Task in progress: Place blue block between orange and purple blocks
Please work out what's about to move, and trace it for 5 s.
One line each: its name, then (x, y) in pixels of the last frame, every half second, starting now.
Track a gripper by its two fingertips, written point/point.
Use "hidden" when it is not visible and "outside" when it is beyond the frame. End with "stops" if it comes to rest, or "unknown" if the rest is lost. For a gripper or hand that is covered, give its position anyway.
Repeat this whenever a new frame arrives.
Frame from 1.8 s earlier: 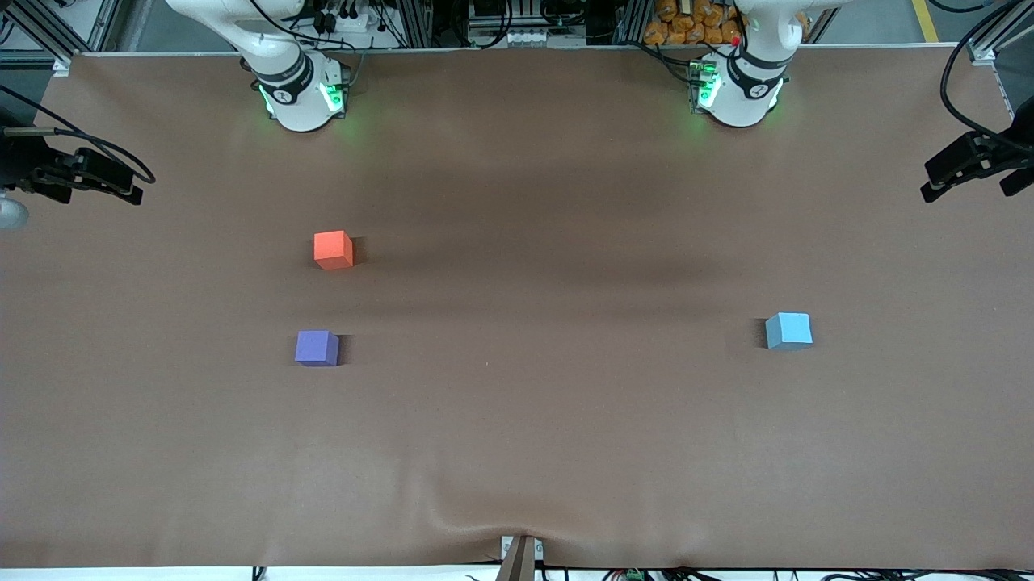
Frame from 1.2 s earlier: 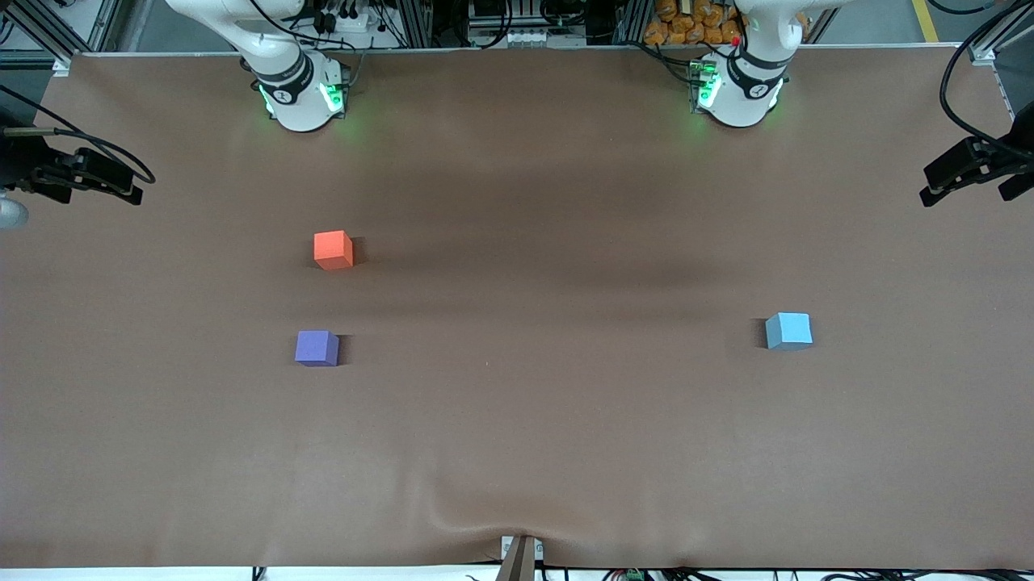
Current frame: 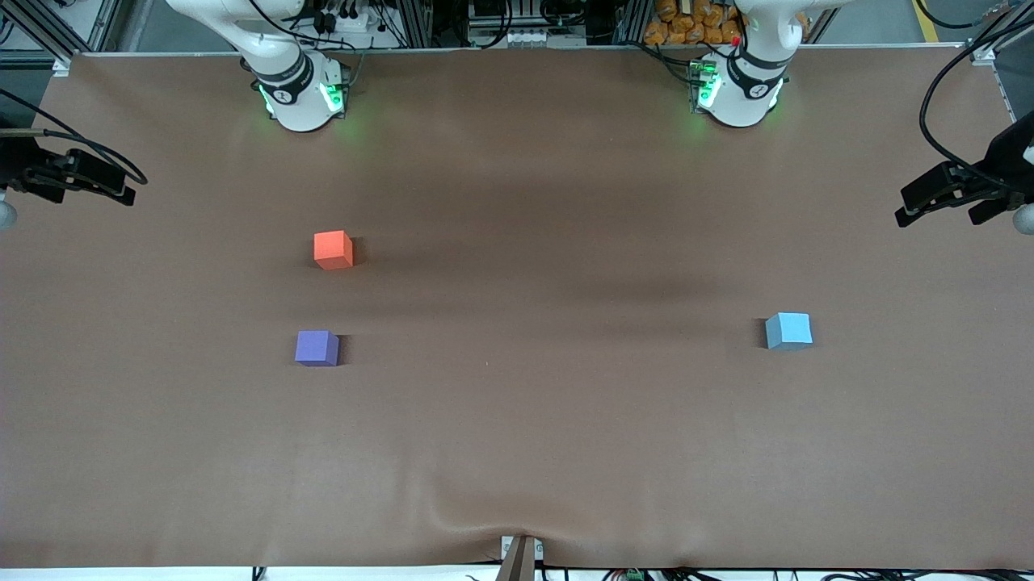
light blue block: (788, 331) (788, 331) (788, 331) (788, 331) (788, 331) (788, 331) (788, 331) (788, 331) (748, 336) (700, 342) hidden
robot's left gripper: (902, 221)/(970, 218) (898, 223)/(965, 220) (858, 270)/(918, 268) (801, 326)/(854, 326) (787, 332)/(836, 332) (776, 335)/(821, 335) (774, 335)/(817, 334) (777, 332)/(818, 330) (773, 334)/(798, 334) (708, 344)/(734, 348) (588, 321)/(614, 325)
robot's right gripper: (66, 197)/(131, 199) (65, 197)/(131, 199) (65, 197)/(130, 199) (65, 197)/(130, 199) (61, 198)/(125, 202) (60, 201)/(124, 205) (59, 202)/(123, 206) (59, 202)/(123, 206) (60, 203)/(123, 207) (65, 205)/(133, 208) (73, 228)/(140, 232)

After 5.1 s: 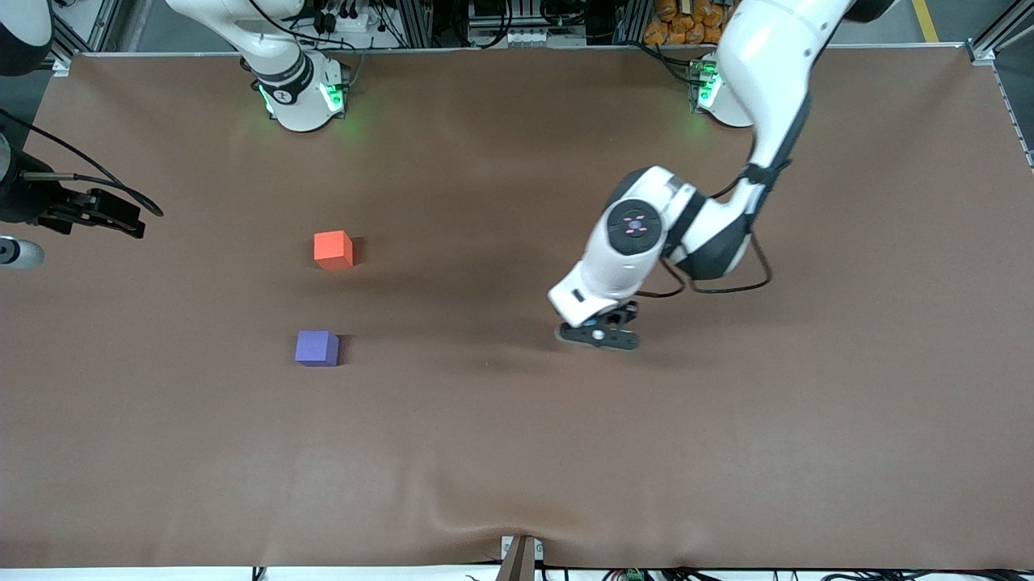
light blue block: hidden hidden hidden hidden hidden (486, 294) (486, 294) (486, 294) (479, 296) (471, 298) (429, 294)
robot's left gripper: (571, 319)/(597, 323) (534, 317)/(559, 322) (504, 304)/(528, 311) (472, 286)/(503, 290) (490, 300)/(540, 301) (663, 320)/(721, 304) (854, 292)/(921, 277) (947, 261)/(1017, 253) (923, 255)/(994, 249) (918, 239)/(989, 234) (915, 234)/(986, 228)
robot's right gripper: (74, 228)/(140, 232) (126, 257)/(189, 257) (192, 278)/(251, 272) (277, 281)/(333, 275) (347, 288)/(400, 285) (418, 286)/(466, 293) (463, 282)/(504, 292) (465, 284)/(506, 293) (467, 285)/(504, 293) (472, 290)/(494, 297) (372, 291)/(398, 298)

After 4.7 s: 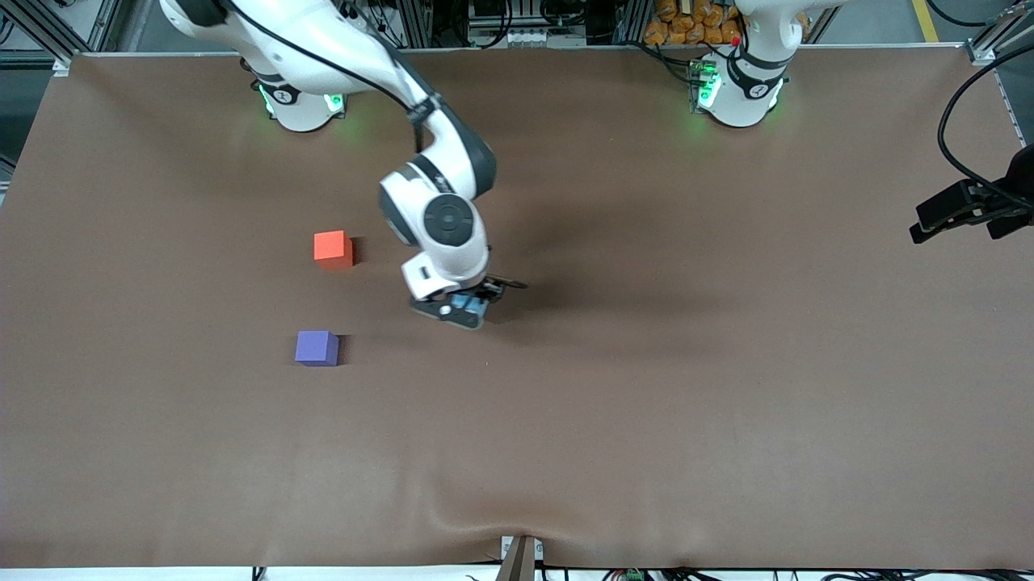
light blue block: (469, 299) (408, 292) (348, 286) (327, 288) (326, 294) stops
robot's left gripper: (917, 237)/(988, 231) (914, 233)/(985, 228) (910, 233)/(981, 228) (911, 232)/(982, 228) (918, 211)/(991, 205) (915, 182)/(987, 175) stops
robot's right gripper: (459, 291)/(481, 299) (339, 290)/(366, 296) (311, 280)/(336, 282) (309, 282)/(333, 282) (305, 291)/(328, 291) (311, 299)/(333, 299) (302, 297)/(340, 297) (260, 288)/(309, 286) (141, 275)/(200, 271) (68, 215)/(135, 212) (67, 206)/(135, 203)

